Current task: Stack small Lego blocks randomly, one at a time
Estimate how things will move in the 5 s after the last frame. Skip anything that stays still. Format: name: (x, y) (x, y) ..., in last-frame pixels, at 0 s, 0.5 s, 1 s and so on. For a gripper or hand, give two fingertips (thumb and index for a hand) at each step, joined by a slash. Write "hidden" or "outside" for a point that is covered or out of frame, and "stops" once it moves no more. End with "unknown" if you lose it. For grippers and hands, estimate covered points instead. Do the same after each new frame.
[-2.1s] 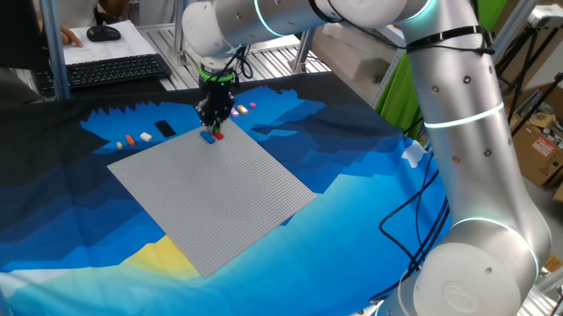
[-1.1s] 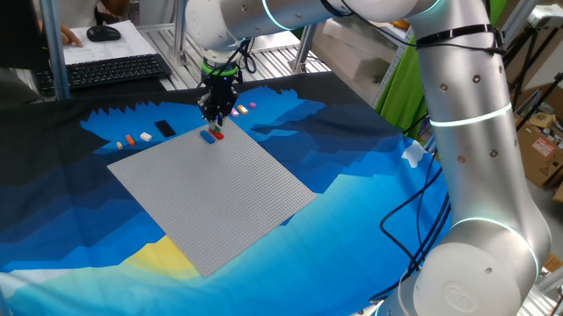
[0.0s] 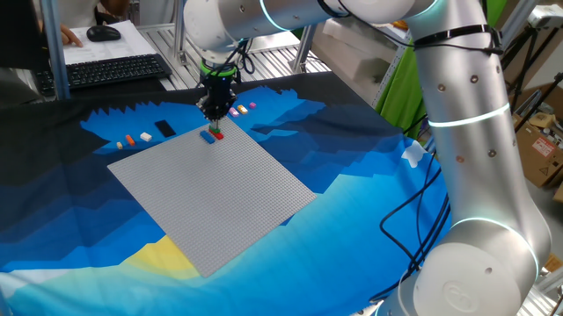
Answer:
gripper: (215, 126)/(215, 126) (215, 122)/(215, 122) (215, 117)/(222, 114) (217, 112)/(228, 108) (221, 111)/(232, 107) (225, 109)/(235, 105) (228, 112)/(238, 107) stops

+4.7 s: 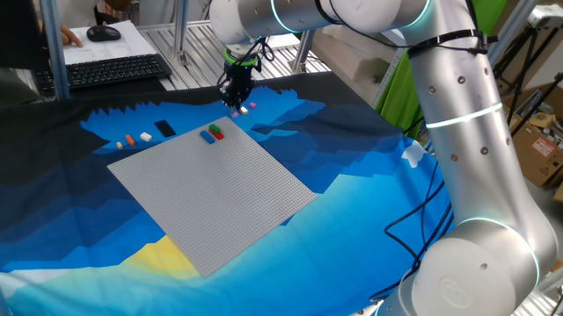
pink Lego brick: (233, 112) (234, 112) (234, 112) (234, 112) (222, 106) (216, 110) (210, 118) (208, 124) (206, 132) stops
gripper: (231, 110)/(236, 108) (231, 110)/(236, 108) (230, 112)/(235, 109) (231, 111)/(234, 109) (219, 105)/(222, 104) (212, 110)/(215, 108) (208, 118)/(211, 117) (204, 127)/(208, 125) (203, 130)/(207, 128) stops

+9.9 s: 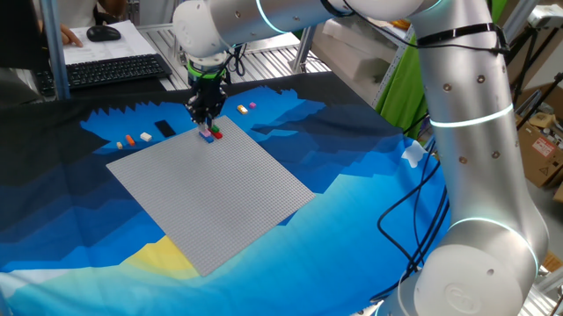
human hand: (66, 44)/(82, 46) (66, 44)/(82, 46) (66, 44)/(82, 46) (66, 44)/(82, 46) (66, 44)/(82, 46) (66, 44)/(82, 46) (66, 44)/(82, 46) (66, 44)/(82, 46) (66, 44)/(82, 46) (66, 44)/(82, 46) (128, 51)/(141, 60)

